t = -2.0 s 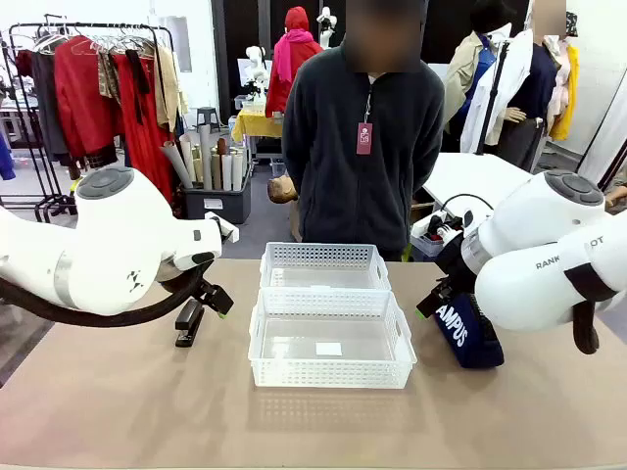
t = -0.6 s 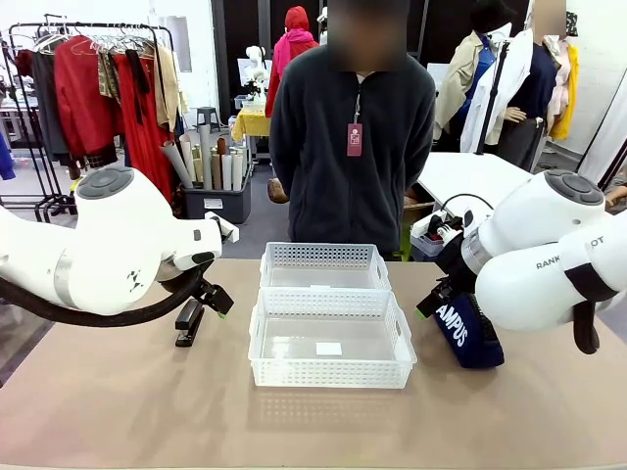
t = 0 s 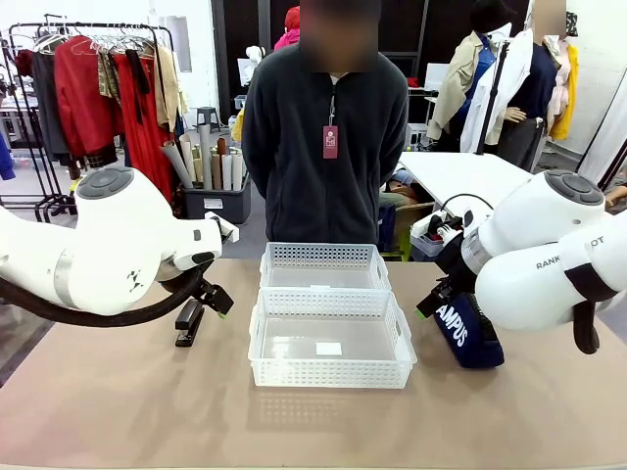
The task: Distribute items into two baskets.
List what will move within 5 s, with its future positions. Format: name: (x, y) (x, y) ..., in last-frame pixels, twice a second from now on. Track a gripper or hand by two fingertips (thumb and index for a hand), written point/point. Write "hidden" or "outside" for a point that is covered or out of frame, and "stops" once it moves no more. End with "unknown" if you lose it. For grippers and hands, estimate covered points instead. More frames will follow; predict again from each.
robot's left gripper: (224, 313)/(192, 294) (237, 312)/(204, 295) (229, 285)/(201, 269) (216, 280)/(191, 264) (219, 281)/(193, 265) (209, 310)/(186, 293) (229, 246)/(211, 260) (226, 176)/(222, 218) (228, 178)/(223, 220) (236, 147)/(232, 196) (223, 120)/(223, 171)
robot's right gripper: (448, 293)/(419, 315) (446, 290)/(414, 306) (430, 277)/(395, 281) (425, 274)/(390, 272) (424, 277)/(389, 275) (422, 282)/(385, 277) (400, 253)/(367, 228) (386, 205)/(365, 163) (385, 200)/(366, 157) (400, 178)/(390, 129) (421, 146)/(419, 94)

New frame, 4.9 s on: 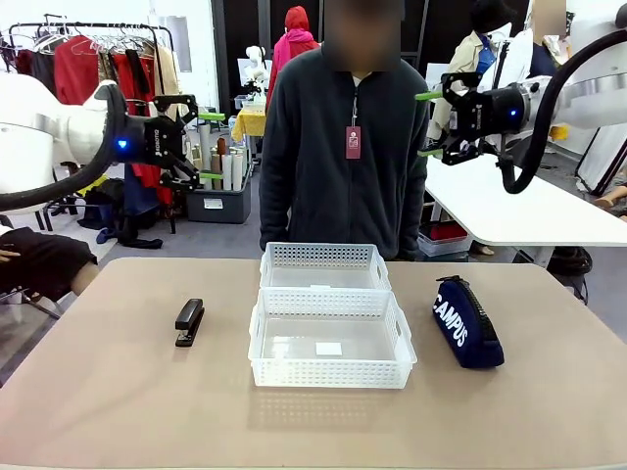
hand on the right: outside outside outside (383, 268)/(389, 278) (387, 258)/(392, 267) (392, 244)/(397, 252) (409, 227)/(421, 244) (429, 211)/(452, 242) (429, 216)/(450, 250) (424, 221)/(444, 255) (425, 221)/(446, 254)
robot's left gripper: (224, 122)/(224, 173) (223, 118)/(222, 170) (222, 119)/(221, 170) (220, 116)/(220, 167) (216, 104)/(217, 155) stops
robot's right gripper: (419, 152)/(416, 100) (430, 126)/(432, 74) (448, 120)/(451, 68) (458, 135)/(457, 85) (460, 151)/(458, 102) stops

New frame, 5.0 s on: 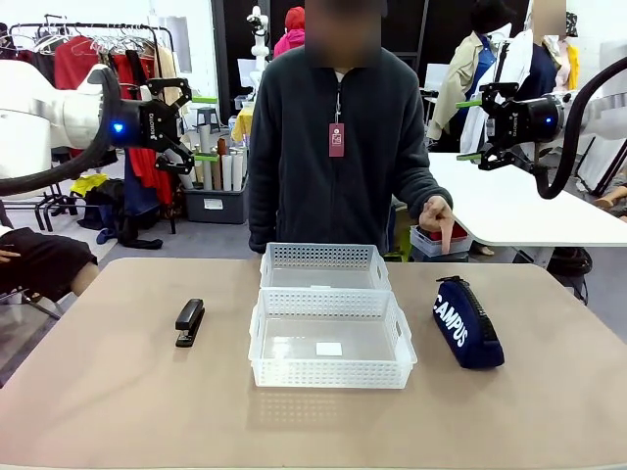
navy CAMPUS pencil case: (467, 324) (467, 324) (467, 324) (467, 324) (467, 324) (467, 324) (467, 324) (467, 324) (467, 324) (470, 323) (478, 305)
robot's right gripper: (459, 155)/(457, 107) (460, 157)/(457, 108) (478, 183)/(454, 143) (488, 217)/(457, 200) (494, 246)/(460, 238) (495, 249)/(461, 243) (492, 274)/(456, 280) (496, 301)/(457, 306) (488, 304)/(457, 307) (477, 302)/(465, 303) (477, 287)/(472, 287)

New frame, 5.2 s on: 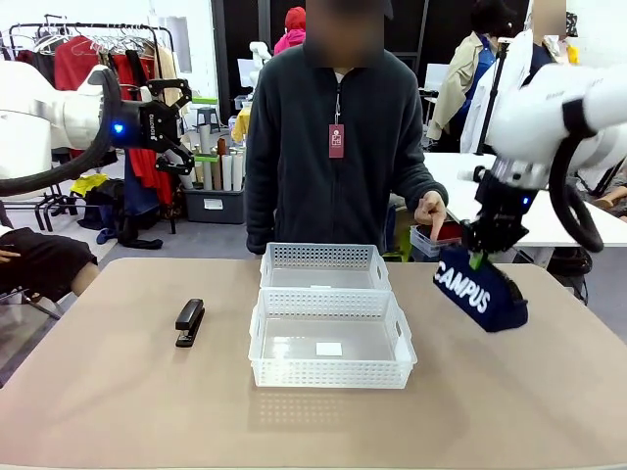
navy CAMPUS pencil case: (480, 289) (471, 213) (454, 155) (452, 143) (451, 142) (451, 142) (451, 142) (451, 142) (449, 143) (422, 147) (382, 156)
hand on the right: (420, 213)/(433, 242) (393, 245)/(398, 254) (383, 266)/(387, 275) outside outside (373, 244)/(379, 256) (353, 180)/(362, 203) (347, 200)/(352, 232) (349, 206)/(353, 242) (353, 203)/(357, 238) (354, 202)/(357, 235)
robot's right gripper: (479, 263)/(474, 262) (475, 186)/(469, 185) (461, 132)/(456, 130) (458, 120)/(453, 119) (458, 121)/(453, 119) (458, 121)/(453, 119) (458, 121)/(453, 119) (458, 121)/(453, 119) (458, 121)/(453, 119) (426, 125)/(421, 124) (374, 134)/(371, 135)

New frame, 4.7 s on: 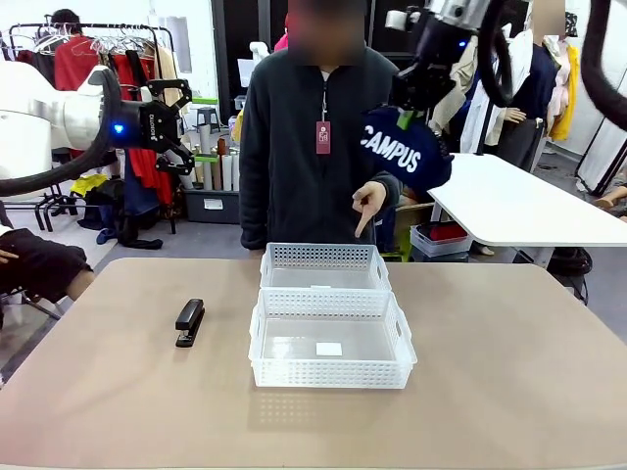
navy CAMPUS pencil case: (405, 150) (367, 160) (356, 166) (351, 191) (345, 218) (339, 228) (336, 235) stops
hand on the left: (265, 270)/(259, 280) (264, 269)/(258, 279) (261, 267)/(255, 278) (276, 227)/(258, 230) (292, 187)/(260, 184) (291, 188)/(260, 188) (288, 194)/(264, 198) (283, 205)/(273, 215) (283, 220)/(280, 237) (286, 226)/(282, 248) (287, 224)/(283, 246)
hand on the right: (354, 202)/(357, 236) (354, 203)/(357, 235) (354, 204)/(358, 236) (365, 232)/(369, 253) (376, 259)/(381, 270) (378, 260)/(383, 272) (379, 261)/(384, 272) (378, 261)/(383, 272) (377, 261)/(382, 272) outside outside
robot's right gripper: (404, 127)/(399, 127) (362, 140)/(359, 142) (353, 147)/(351, 149) (353, 158)/(351, 160) (343, 206)/(342, 209) (333, 221)/(333, 224) stops

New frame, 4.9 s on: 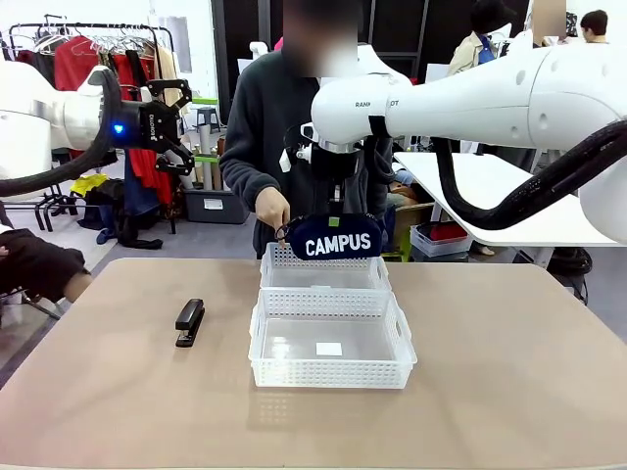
navy CAMPUS pencil case: (335, 238) (333, 246) (331, 255) (331, 262) (332, 268) stops
hand on the left: (286, 224)/(282, 247) (289, 224)/(284, 241) (291, 224)/(285, 239) (292, 225)/(284, 242) (290, 226)/(282, 243) (289, 222)/(281, 239) (290, 212)/(285, 227) (290, 208)/(286, 221) (283, 232)/(277, 242) (264, 266)/(257, 276) (266, 268)/(260, 278)
robot's right gripper: (334, 222)/(334, 225) (332, 229)/(332, 232) (330, 240)/(330, 243) (330, 248)/(330, 251) (331, 253)/(331, 255) (333, 249)/(332, 258) (333, 233)/(330, 250) (332, 227)/(328, 245) (332, 228)/(327, 246) (333, 233)/(325, 244) (348, 192)/(334, 182)

